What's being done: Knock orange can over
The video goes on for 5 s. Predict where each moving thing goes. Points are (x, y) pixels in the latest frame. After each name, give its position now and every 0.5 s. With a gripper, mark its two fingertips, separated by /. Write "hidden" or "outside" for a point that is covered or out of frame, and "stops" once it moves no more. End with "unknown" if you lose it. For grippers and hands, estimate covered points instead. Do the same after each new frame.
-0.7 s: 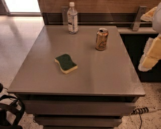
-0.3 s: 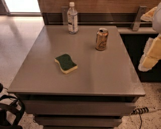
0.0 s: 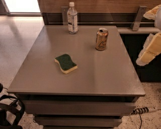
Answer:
robot gripper: (139, 63)/(144, 16) (134, 53)/(148, 16) (126, 48)/(143, 19) (116, 48)/(132, 23) (110, 47)/(126, 26) (105, 46)/(120, 27) (99, 45)/(113, 27) (96, 46)/(111, 28) (94, 47)/(108, 30) (93, 45)/(104, 31) (93, 41)/(99, 34)

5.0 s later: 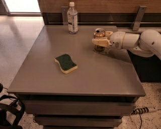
orange can: (100, 40) (99, 40) (99, 40) (100, 37) (104, 31) (107, 33) (111, 35) (108, 40) (104, 43) (104, 44) (104, 45)
robot gripper: (93, 41)/(99, 34) (93, 41)/(99, 33) (93, 41)/(98, 33) (93, 39)/(99, 31) (97, 34)/(101, 26) (100, 36)/(104, 28) (103, 38)/(107, 30) (100, 43)/(104, 35) (97, 47)/(101, 39) (97, 48)/(102, 40) (97, 49)/(101, 40)

